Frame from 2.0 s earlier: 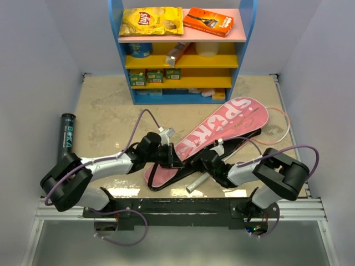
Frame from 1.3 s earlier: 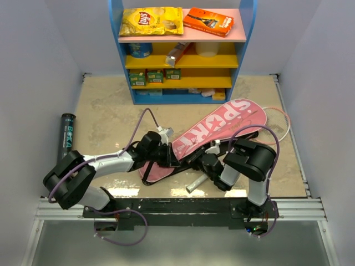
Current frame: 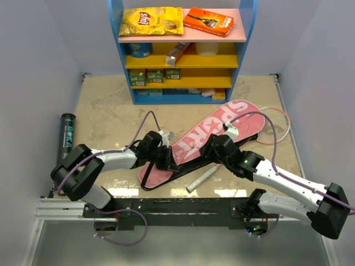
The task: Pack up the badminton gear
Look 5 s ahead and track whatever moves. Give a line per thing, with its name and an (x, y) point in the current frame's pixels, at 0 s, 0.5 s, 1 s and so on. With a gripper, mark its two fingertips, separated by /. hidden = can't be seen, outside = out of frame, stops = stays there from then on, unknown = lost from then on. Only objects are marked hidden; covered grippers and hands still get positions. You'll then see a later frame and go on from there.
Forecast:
pink racket bag: (206, 140) (205, 140) (205, 139) (205, 139) (204, 140) (199, 142) (192, 144) (187, 145) stops
pink badminton racket: (240, 149) (240, 149) (240, 149) (238, 149) (244, 146) (254, 138) (254, 143) (247, 157) stops
pink badminton racket: hidden hidden (203, 140) (203, 140) (204, 140) (200, 141) (194, 143) (188, 144) stops
robot's left gripper: (178, 170)/(178, 170) (176, 168)/(176, 168) (176, 157)/(176, 157) (174, 156)/(174, 156) (174, 155)/(174, 155) (170, 155)/(170, 155) (158, 154)/(158, 154) stops
robot's right gripper: (200, 150)/(209, 153) (225, 156)/(233, 160) (229, 153)/(236, 158) (230, 154)/(230, 154) (241, 152)/(241, 152) (255, 139)/(255, 139) (263, 122)/(263, 122) (252, 130)/(256, 133) (244, 145)/(251, 151) (244, 151)/(252, 157) (246, 153)/(246, 153)

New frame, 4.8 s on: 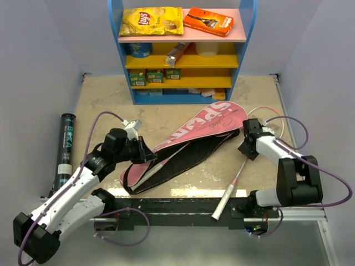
pink racket bag: (187, 145) (187, 145) (187, 145) (191, 143) (199, 137) (210, 127) (211, 119) (208, 118) (202, 124) (200, 128) (204, 135)
pink badminton racket: (247, 157) (247, 155) (257, 143) (234, 158) (226, 170) (219, 174) (216, 177) (219, 184) (221, 185) (215, 180) (214, 158)
pink badminton racket: (187, 144) (187, 144) (187, 144) (192, 142) (200, 137) (209, 128) (210, 120) (208, 118) (200, 125) (199, 129) (205, 136)
robot's left gripper: (157, 156)/(157, 156) (157, 156)/(157, 156) (157, 156)/(157, 156) (162, 151)/(162, 151) (168, 144)/(168, 144) (176, 135)/(176, 135) (174, 117)/(174, 117) (169, 111)/(169, 111) (162, 125)/(162, 125) (165, 128)/(165, 128) (175, 143)/(175, 143)
robot's right gripper: (243, 153)/(249, 157) (247, 153)/(247, 153) (257, 141)/(257, 142) (234, 153)/(234, 153) (225, 165)/(225, 165) (216, 170)/(216, 170) (213, 175)/(213, 175) (215, 181)/(215, 181) (217, 175)/(217, 175) (217, 171)/(218, 171) (217, 152)/(217, 152)

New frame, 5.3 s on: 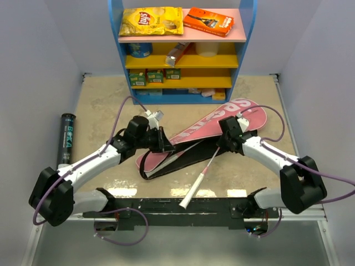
pink racket bag: (204, 137) (210, 139) (211, 141) (212, 142) (214, 143) (216, 143) stops
robot's left gripper: (175, 149)/(175, 149) (193, 163)/(193, 163) (197, 160)/(197, 160) (193, 167)/(193, 167) (194, 172)/(194, 172) (196, 172)/(196, 172) stops
robot's right gripper: (221, 144)/(221, 144) (224, 144)/(224, 144) (228, 136)/(228, 136) (224, 138)/(227, 140) (225, 136)/(232, 140) (218, 159)/(223, 162) (212, 165)/(214, 167) (213, 164)/(215, 166) (213, 164)/(216, 166) (213, 162)/(213, 162) (211, 160)/(211, 160)

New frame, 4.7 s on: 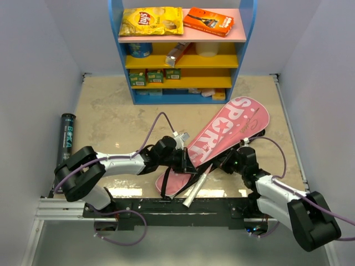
robot's left gripper: (197, 172)/(197, 172) (198, 171)/(198, 171) (198, 171)/(198, 171) (194, 168)/(199, 168) (161, 154)/(166, 154) (160, 164)/(165, 164) (167, 167)/(171, 167) (171, 166)/(174, 166) (176, 167)/(180, 168) (157, 167)/(161, 166) (178, 142)/(181, 142)
robot's right gripper: (212, 161)/(212, 161) (210, 157)/(210, 157) (206, 156)/(206, 156) (207, 155)/(207, 155) (208, 156)/(208, 156) (207, 156)/(207, 156) (201, 152)/(201, 152) (201, 150)/(202, 151) (203, 152)/(209, 155) (213, 167)/(220, 169) (215, 149)/(221, 152)

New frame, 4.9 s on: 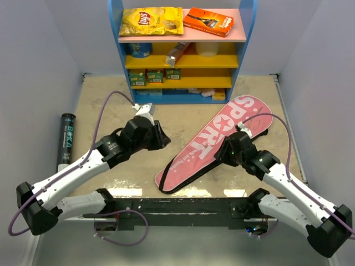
pink racket bag: (217, 140) (217, 140) (217, 140) (215, 139) (206, 131) (195, 128) stops
robot's left gripper: (166, 141)/(170, 141) (200, 152)/(203, 152) (207, 161)/(209, 161) (198, 164)/(201, 164) (167, 151)/(169, 150) (143, 149)/(145, 148) (145, 142)/(147, 141) (162, 126)/(165, 126) (163, 131)/(165, 130) stops
robot's right gripper: (215, 156)/(221, 158) (234, 137)/(236, 139) (236, 137)/(237, 138) (230, 139)/(232, 140) (214, 137)/(216, 138) (202, 136)/(203, 137) (216, 136)/(221, 138) (234, 143)/(238, 146) (234, 145)/(237, 148) (235, 143)/(238, 146) (234, 143)/(237, 145)

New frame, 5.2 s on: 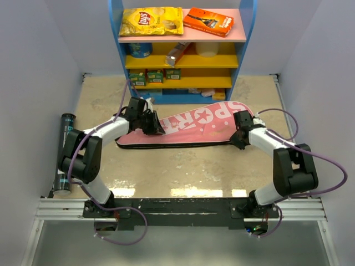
pink racket bag: (192, 127) (192, 127) (192, 126) (191, 125) (176, 123) (165, 122) stops
robot's left gripper: (163, 133)/(165, 133) (164, 133)/(165, 133) (163, 137)/(164, 137) (164, 139)/(165, 139) (164, 136)/(165, 136) (165, 136)/(165, 136) (166, 137)/(166, 137) stops
robot's right gripper: (234, 142)/(237, 145) (236, 144)/(236, 145) (235, 144)/(235, 144) (227, 143)/(227, 143) (200, 142)/(200, 142) (192, 143)/(192, 143) (187, 145)/(190, 146) (194, 143)/(197, 145) (191, 144)/(196, 147) (192, 144)/(197, 146) (193, 141)/(196, 143)

